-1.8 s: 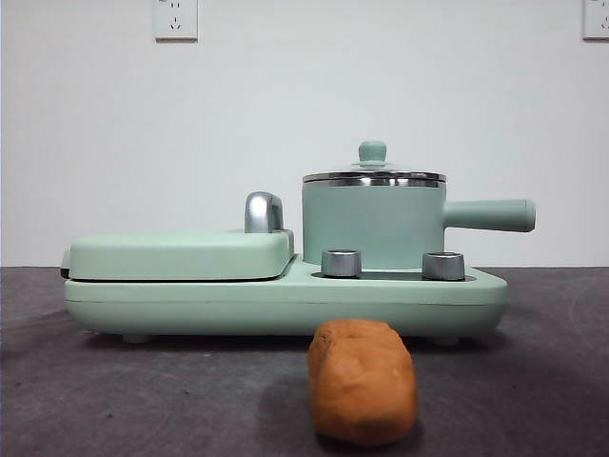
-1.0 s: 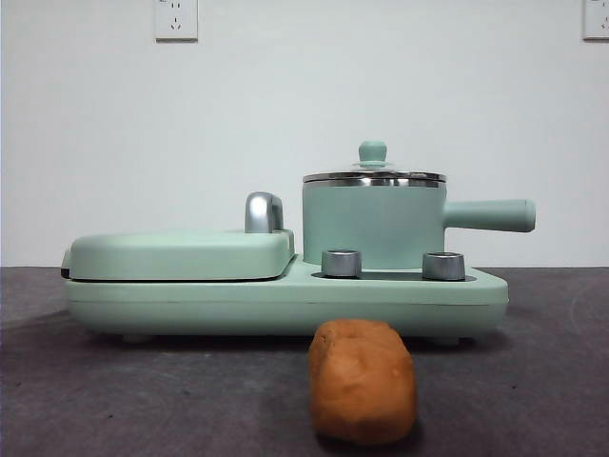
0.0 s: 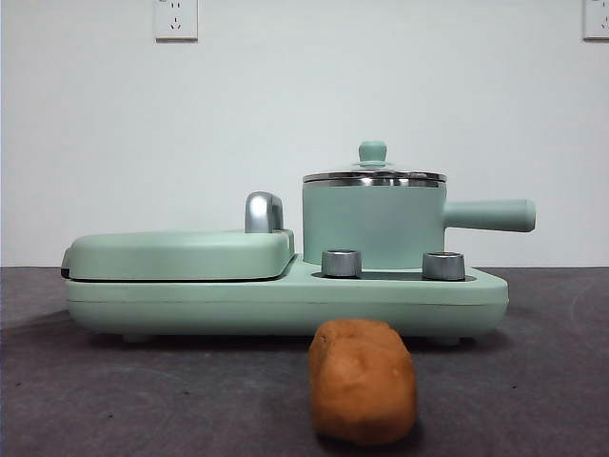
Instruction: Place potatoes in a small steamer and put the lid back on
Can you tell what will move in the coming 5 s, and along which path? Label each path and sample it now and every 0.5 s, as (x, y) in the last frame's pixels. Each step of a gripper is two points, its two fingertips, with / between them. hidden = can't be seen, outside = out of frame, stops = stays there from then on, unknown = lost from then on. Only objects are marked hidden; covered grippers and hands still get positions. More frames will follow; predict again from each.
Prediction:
glass lid with green knob: (374, 168) (374, 168) (374, 168) (374, 168) (374, 168) (374, 168) (374, 168) (375, 167) (373, 154) (347, 95) (261, 53)
left gripper: outside (204, 2)/(226, 0) (291, 35)/(334, 0) (317, 88)/(373, 52) (330, 121)/(386, 95) (342, 149)/(396, 133) (349, 161)/(398, 152) (363, 160)/(392, 158) (361, 144)/(386, 142) (338, 79)/(363, 74) outside

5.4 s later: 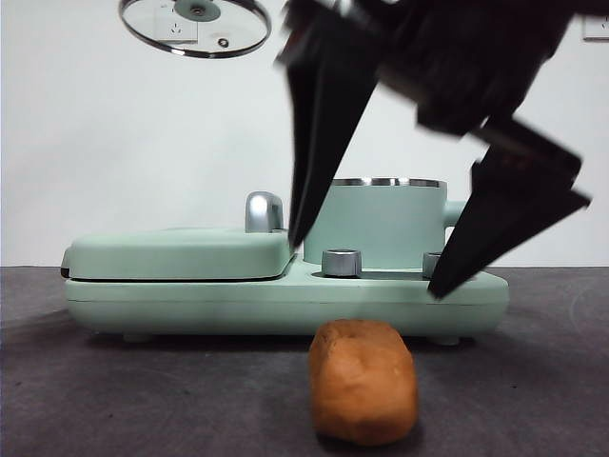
glass lid with green knob: (195, 20) (187, 21) (186, 21) (184, 22) (187, 33) (187, 36) (188, 37) (191, 37) (197, 36) (206, 37) (274, 68)
orange-brown potato: (363, 382) (362, 381) (352, 356) (317, 148) (370, 137) (377, 197) hidden hidden hidden hidden hidden
left gripper: outside outside outside outside (180, 16)/(203, 9) (181, 19)/(205, 12) (181, 20)/(205, 13) (184, 20)/(208, 13) (189, 21)/(215, 13) (198, 23)/(224, 15) (264, 52)/(290, 45)
right gripper: (293, 248)/(434, 296) (273, 349)/(405, 366) (306, 342)/(384, 331) (290, 135)/(348, 138) (350, 129)/(392, 127) (362, 184)/(395, 184) (354, 183)/(402, 187) (352, 133)/(410, 144) (361, 46)/(418, 66) outside outside

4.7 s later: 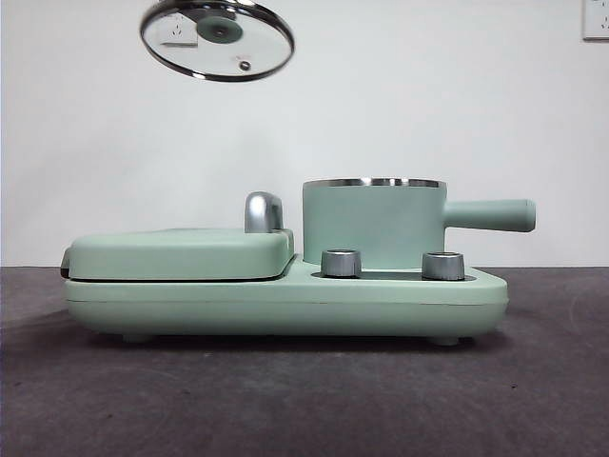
glass lid with green knob: (218, 39) (299, 80) (360, 128) (379, 161) (378, 163) (378, 165) (378, 166) stops
left gripper: (208, 25)/(235, 17) (288, 64)/(314, 58) (348, 113)/(374, 108) (364, 150)/(391, 147) (364, 156)/(390, 153) (365, 160)/(390, 156) (365, 160)/(390, 157) (343, 131)/(383, 123) (309, 77)/(374, 61) outside outside

